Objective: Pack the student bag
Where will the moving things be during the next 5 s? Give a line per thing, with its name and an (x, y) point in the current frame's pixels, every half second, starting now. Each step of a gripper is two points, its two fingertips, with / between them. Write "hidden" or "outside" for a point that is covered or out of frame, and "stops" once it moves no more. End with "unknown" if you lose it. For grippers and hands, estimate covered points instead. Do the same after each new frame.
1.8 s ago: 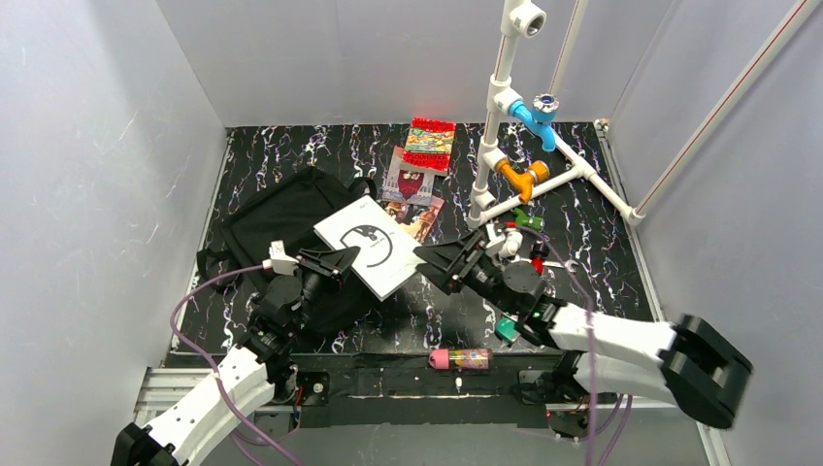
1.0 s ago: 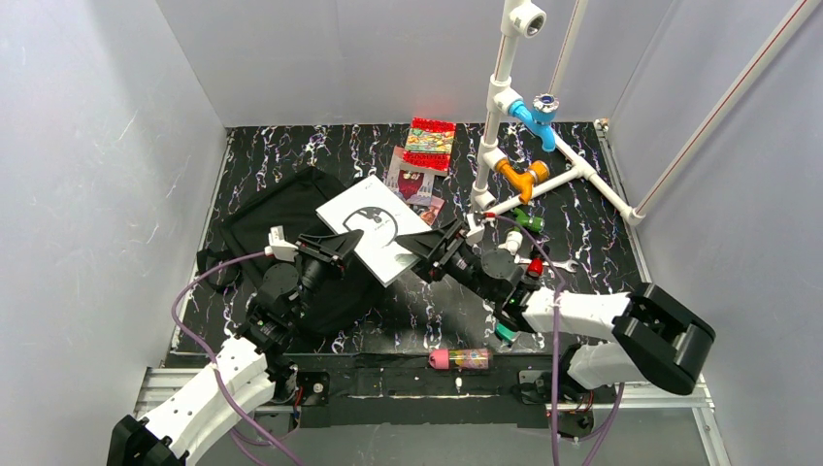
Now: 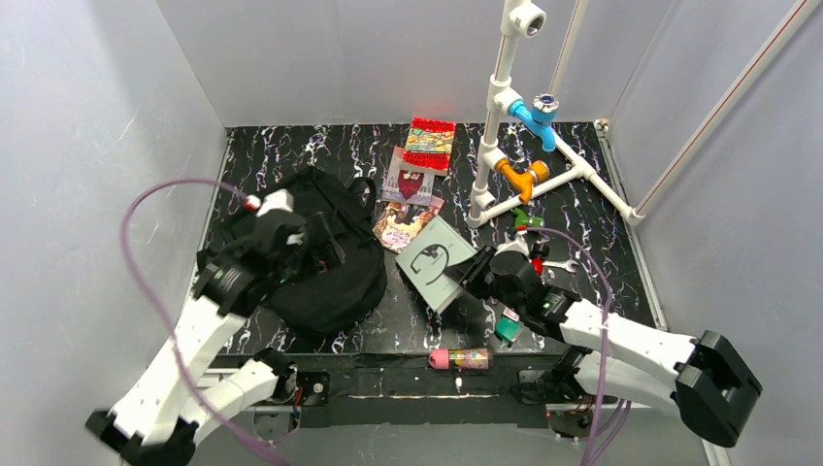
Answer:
white book with black letter design: (437, 264) (452, 271) (446, 276) (436, 284) (409, 275) (380, 264) hidden hidden (327, 265) hidden hidden
black backpack: (301, 251) (301, 251) (306, 255) (311, 250) (316, 249) (322, 248) (322, 249) (319, 251) (320, 261) (319, 266) (317, 268)
left gripper: (327, 219)/(342, 260) (374, 262)/(359, 284) (383, 246)/(377, 255) (381, 241)/(376, 248) (364, 227)/(359, 233) (345, 212)/(340, 216) (340, 210)/(335, 214) (346, 215)/(341, 220) (351, 225)/(346, 230) (362, 247)/(352, 262) (372, 241)/(358, 261)
right gripper: (445, 269)/(451, 277) (461, 279)/(467, 287) (455, 283)/(462, 288) (447, 287)/(455, 291) (420, 276)/(428, 281) (391, 264)/(399, 270) (370, 258)/(377, 264) (354, 256)/(359, 263) (345, 255)/(348, 273) (378, 235)/(384, 266) (398, 218)/(406, 253)

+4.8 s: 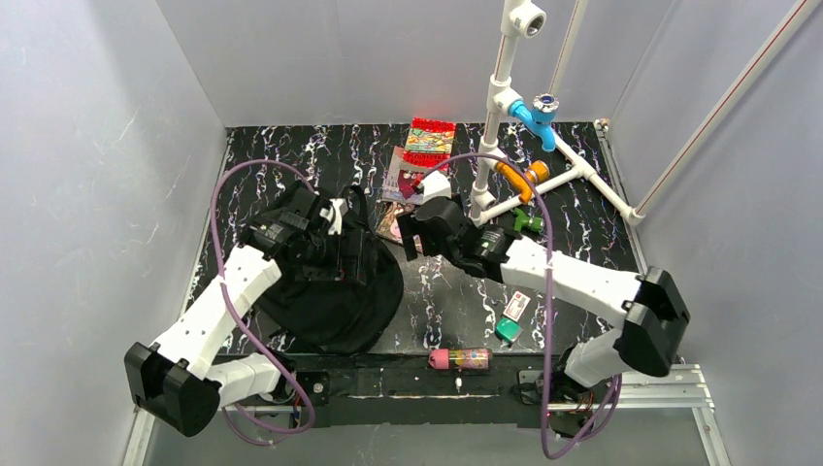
grey-pink book with dark red emblem: (409, 176) (409, 176) (409, 176) (409, 177) (407, 178) (403, 181) (391, 195) (386, 209) (406, 225) (428, 241) (451, 251)
left gripper: (369, 261)/(356, 284) (378, 206)/(361, 220) (387, 174)/(369, 182) (396, 184)/(385, 194) (391, 186)/(385, 194) (384, 189)/(382, 194) (372, 199)/(368, 204) (366, 221)/(361, 229) (371, 243)/(363, 254) (377, 264)/(366, 279) (413, 273)/(402, 288)
right gripper: (401, 221)/(410, 259) (391, 212)/(399, 244) (391, 207)/(398, 236) (410, 210)/(415, 239) (404, 209)/(410, 240) (398, 215)/(407, 245) (389, 238)/(405, 260) (385, 220)/(393, 243) (409, 238)/(416, 254) (435, 259)/(442, 268) (460, 273)/(466, 278)

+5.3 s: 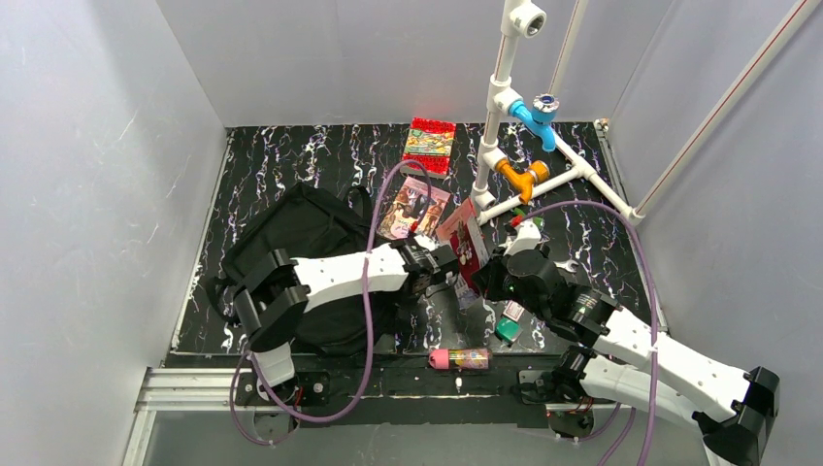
white book with black letter design: hidden (324, 286) (311, 291) (306, 291) hidden hidden hidden hidden hidden hidden hidden
grey-pink book with dark red emblem: (464, 252) (425, 278) (376, 295) (362, 302) (341, 291) hidden hidden hidden hidden hidden hidden
black backpack: (312, 268) (319, 273) (317, 279) stops
left gripper: (458, 268)/(451, 281) (392, 252)/(387, 260) (366, 238)/(361, 244) (363, 230)/(358, 236) (361, 231)/(356, 238) (367, 214)/(355, 222) (378, 185)/(355, 197) (380, 159)/(361, 169) (390, 150)/(377, 164) (401, 143)/(394, 160) (409, 148)/(400, 158)
right gripper: (473, 277)/(478, 282) (440, 294)/(446, 297) (394, 305)/(401, 307) (381, 303)/(387, 309) (372, 274)/(372, 296) (379, 242)/(388, 255) (394, 208)/(421, 199) (402, 182)/(437, 166) (404, 171)/(433, 158) (405, 161)/(429, 152) (414, 162)/(436, 152)

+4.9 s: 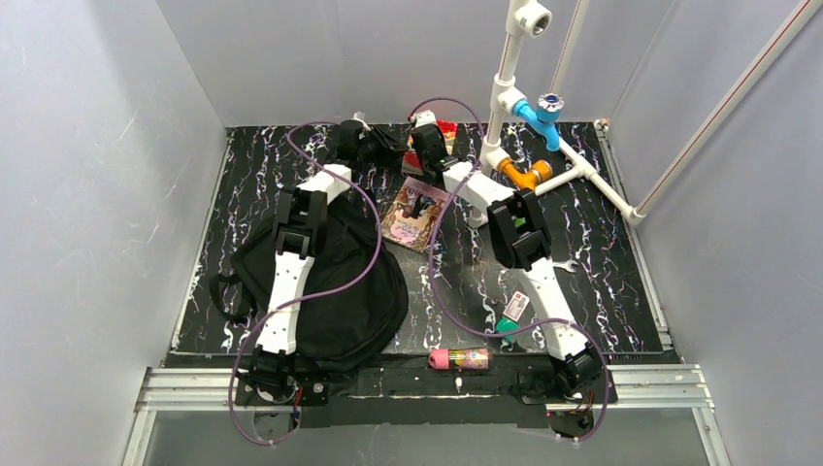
red book with colourful cover: (428, 148) (428, 148) (428, 148) (416, 153) (402, 153) (397, 158) (388, 165) (380, 170) (375, 170) (368, 172) (360, 172)
left gripper: (409, 148)/(400, 158) (411, 146)/(401, 157) (409, 151)/(402, 157) (397, 154)/(391, 160) (381, 147)/(377, 152) (378, 149)/(375, 155) (368, 159)/(365, 163) (359, 161)/(356, 166) (353, 161)/(349, 166) (350, 167)/(332, 176) (331, 204)/(313, 217)
right gripper: (414, 162)/(436, 152) (416, 162)/(438, 152) (416, 162)/(437, 153) (399, 164)/(415, 178) (384, 182)/(407, 208) (382, 159)/(397, 189) (373, 182)/(386, 201) (370, 179)/(381, 200) (372, 170)/(379, 194) (371, 174)/(378, 192) (365, 179)/(372, 190)

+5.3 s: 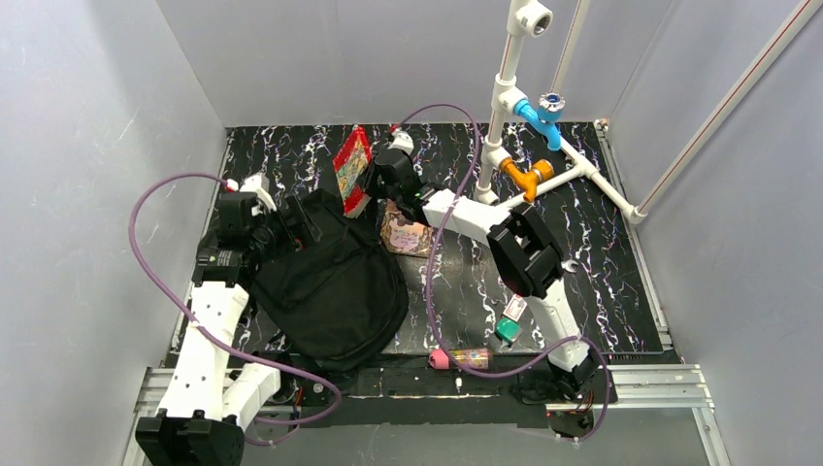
white book with black letter design: hidden hidden hidden hidden (323, 288) hidden (321, 277) (317, 274) (314, 268) stops
red book with colourful cover: (355, 171) (403, 116) (421, 130) (432, 153) (413, 203) (383, 277) (349, 291) (337, 267) (335, 256) (319, 247) (317, 245)
black backpack: (321, 282) (321, 282) (321, 281) (322, 279) (323, 279) (319, 272) (319, 266) (318, 259) stops
left gripper: (316, 232)/(301, 248) (400, 284)/(389, 302) (431, 306)/(423, 320) (443, 316)/(437, 324) (362, 261)/(355, 266) (325, 227)/(318, 231) (320, 222)/(314, 226) (312, 216)/(305, 220) (305, 206)/(298, 210) (315, 207)/(309, 210) (317, 211)/(311, 215)
right gripper: (360, 182)/(366, 188) (406, 132)/(413, 131) (421, 146)/(429, 144) (432, 167)/(439, 165) (420, 212)/(427, 215) (393, 277)/(401, 281) (360, 283)/(367, 289) (347, 262)/(355, 269) (344, 255)/(352, 262) (327, 239)/(333, 249) (330, 239)/(336, 257)

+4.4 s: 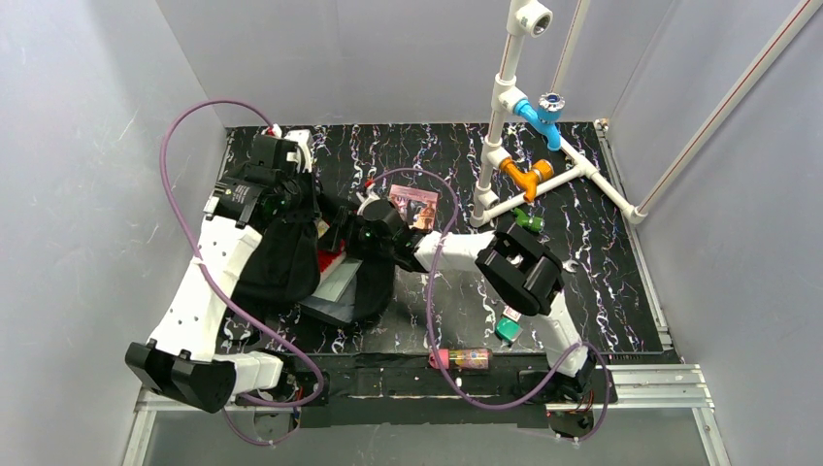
pink illustrated book: (409, 221) (409, 221) (409, 221) (409, 221) (409, 221) (409, 221) (409, 221) (410, 219) (413, 216) (402, 196) (360, 157)
left gripper: (315, 206)/(309, 210) (317, 210)/(310, 214) (319, 215)/(312, 219) (322, 223)/(316, 227) (347, 272)/(336, 278) (373, 209)/(351, 217) (395, 188)/(378, 196) (402, 194)/(391, 201) (404, 194)/(398, 199) (392, 176)/(388, 181) (343, 142)/(338, 149)
right gripper: (327, 239)/(333, 248) (329, 239)/(336, 256) (332, 239)/(338, 263) (339, 239)/(346, 270) (396, 234)/(409, 268) (399, 220)/(412, 250) (411, 220)/(422, 252) (414, 222)/(423, 254) (415, 224)/(424, 255) (402, 226)/(414, 255) (366, 223)/(385, 243)

